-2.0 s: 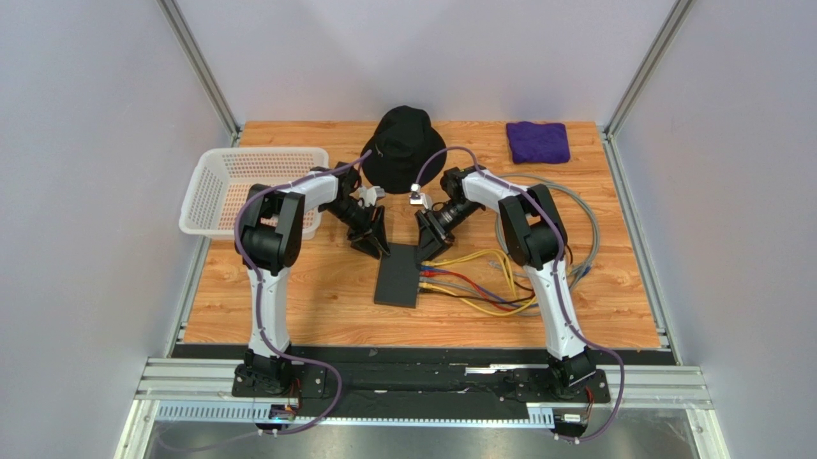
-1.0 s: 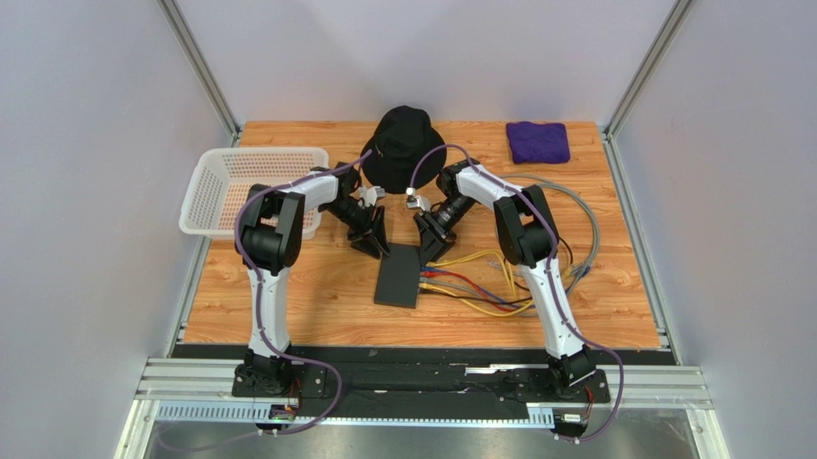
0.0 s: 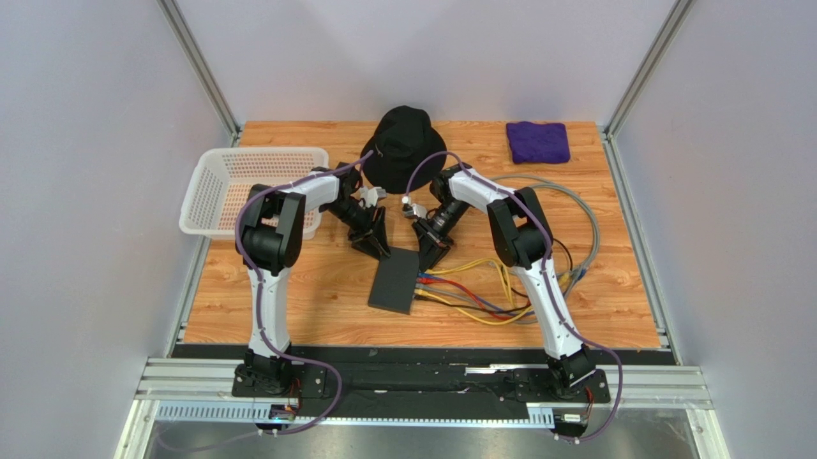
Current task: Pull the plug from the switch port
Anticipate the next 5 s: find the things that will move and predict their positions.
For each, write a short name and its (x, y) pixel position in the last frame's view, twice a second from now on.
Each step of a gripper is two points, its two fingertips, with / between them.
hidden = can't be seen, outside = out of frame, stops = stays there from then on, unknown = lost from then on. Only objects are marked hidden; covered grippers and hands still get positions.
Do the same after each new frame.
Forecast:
yellow ethernet cable: (497, 279) (497, 280) (497, 280) (503, 267) (508, 258) stops
robot's left gripper: (381, 258)/(390, 255) (382, 258)/(391, 255) (382, 258)/(391, 255) (381, 255)/(390, 252) (372, 240)/(382, 238) (371, 234)/(383, 233) (367, 245)/(380, 242) (355, 242)/(369, 239) (362, 254)/(377, 251) (372, 258)/(383, 254) (373, 258)/(382, 254)
robot's right gripper: (423, 273)/(424, 273) (426, 274)/(426, 274) (428, 272)/(428, 272) (466, 222)/(466, 222) (497, 191)/(511, 183) (439, 238)/(445, 233) (431, 260)/(431, 260) (417, 245)/(420, 243) (419, 246)/(426, 241) (418, 260)/(423, 256) (413, 270)/(418, 267)

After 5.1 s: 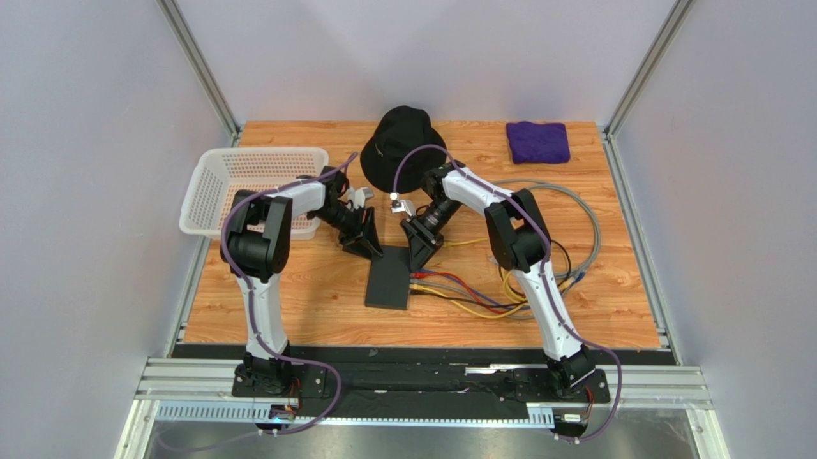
yellow ethernet cable: (506, 259) (506, 259) (506, 259) (506, 259) (506, 259) (506, 259) (506, 258) (506, 256) (506, 256) (507, 250) (512, 242)
blue ethernet cable: (499, 288) (499, 290) (498, 291) (498, 291) (499, 290) (501, 288) (501, 288) (501, 287) (505, 287) (523, 271) (529, 260)
robot's right gripper: (413, 271)/(418, 268) (412, 274)/(417, 274) (412, 275)/(414, 275) (414, 274)/(415, 274) (415, 272)/(416, 272) (421, 267)/(421, 267) (421, 269)/(422, 269) (416, 261)/(417, 261) (431, 264)/(432, 264) (469, 205)/(470, 204) (507, 168)/(518, 163)

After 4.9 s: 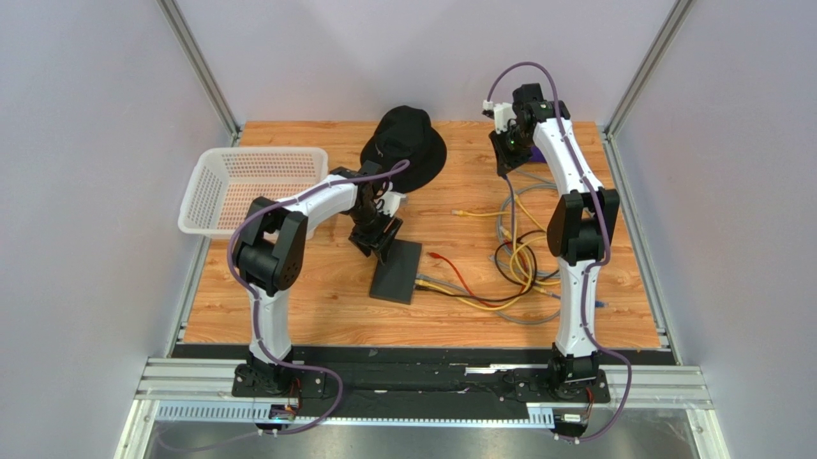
black network switch: (396, 272) (396, 272) (396, 272) (396, 272) (396, 272) (396, 272) (396, 272) (396, 272) (401, 263) (406, 254) (407, 250)
red ethernet cable: (493, 282) (494, 282) (495, 282) (495, 281) (510, 258) (516, 250) stops
robot's left gripper: (370, 256)/(385, 263) (366, 255)/(382, 263) (363, 254)/(379, 261) (363, 256)/(379, 263) (363, 257)/(379, 265) (363, 259)/(378, 267) (371, 255)/(386, 262) (380, 284)/(380, 284) (373, 298)/(373, 298) (394, 270)/(394, 270) (391, 248)/(401, 258)
robot's right gripper: (502, 174)/(503, 173) (478, 187)/(498, 178) (445, 263)/(455, 250) (449, 260)/(449, 260) (484, 212)/(484, 212) (494, 196)/(520, 184) (478, 188)/(490, 183) (443, 253)/(447, 252) (441, 253)/(445, 253) (447, 242)/(452, 242) (442, 240)/(451, 243)

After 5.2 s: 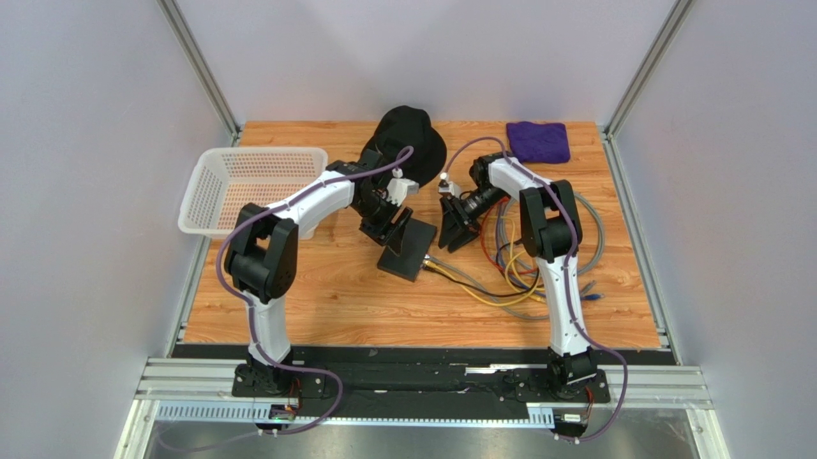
grey ethernet cable: (509, 293) (509, 294) (509, 296) (509, 297) (509, 298) (509, 299) (509, 301) (510, 301) (511, 300) (515, 299) (518, 257)
robot's right gripper: (441, 247)/(449, 250) (434, 254)/(442, 260) (429, 255)/(437, 260) (426, 260)/(433, 264) (424, 261)/(429, 264) (425, 264)/(429, 266) (428, 270)/(430, 271) (429, 270)/(430, 270) (435, 268)/(435, 268) (444, 268)/(445, 268) (487, 162)/(488, 162)

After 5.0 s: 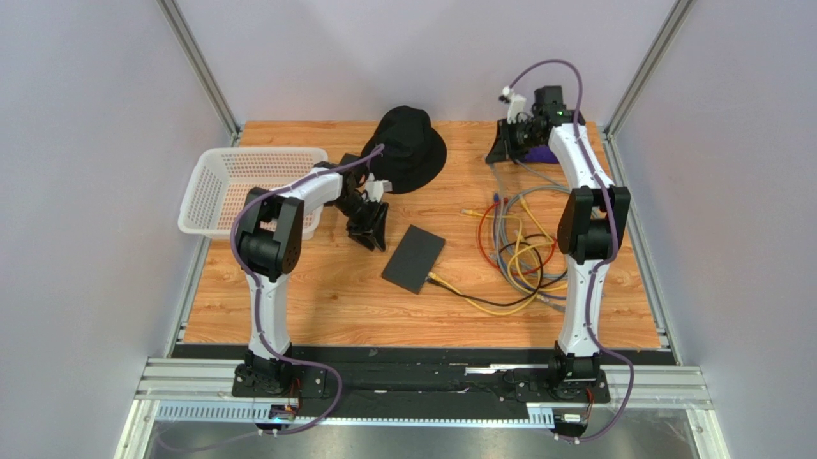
robot's left gripper: (374, 248)/(384, 249) (363, 229)/(377, 232) (363, 233)/(377, 236) (363, 242)/(378, 246) (363, 242)/(380, 245) (376, 248)/(388, 249) stops
robot's right gripper: (487, 162)/(488, 162) (497, 141)/(519, 139) (461, 219)/(462, 219) (437, 236)/(437, 236) (429, 225)/(439, 222) (438, 245)/(444, 245) (430, 259)/(436, 259) (424, 262)/(429, 263) stops

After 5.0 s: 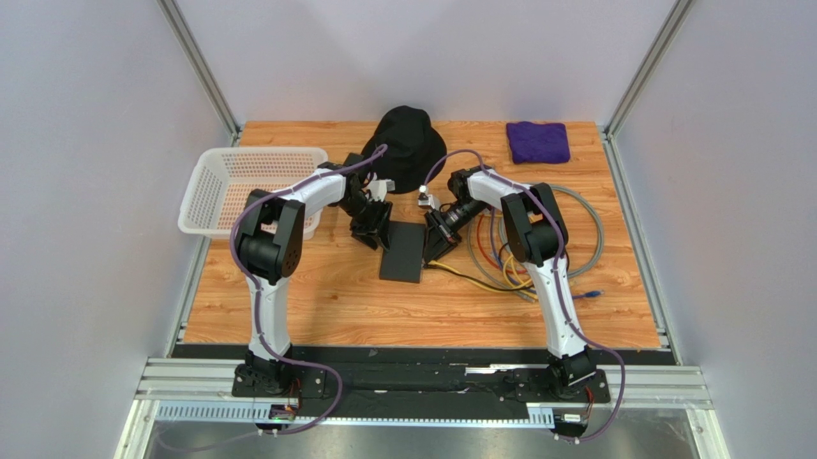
yellow ethernet cable: (497, 269) (497, 269) (497, 269) (499, 268) (509, 260) (518, 246) stops
robot's right gripper: (425, 263)/(427, 263) (427, 264)/(428, 264) (427, 264)/(429, 264) (431, 264)/(432, 265) (452, 236)/(453, 236) (489, 188)/(492, 188) (477, 175)/(488, 172) (433, 248)/(444, 244) (427, 263)/(435, 261) (424, 266)/(430, 266) (425, 268)/(430, 269)

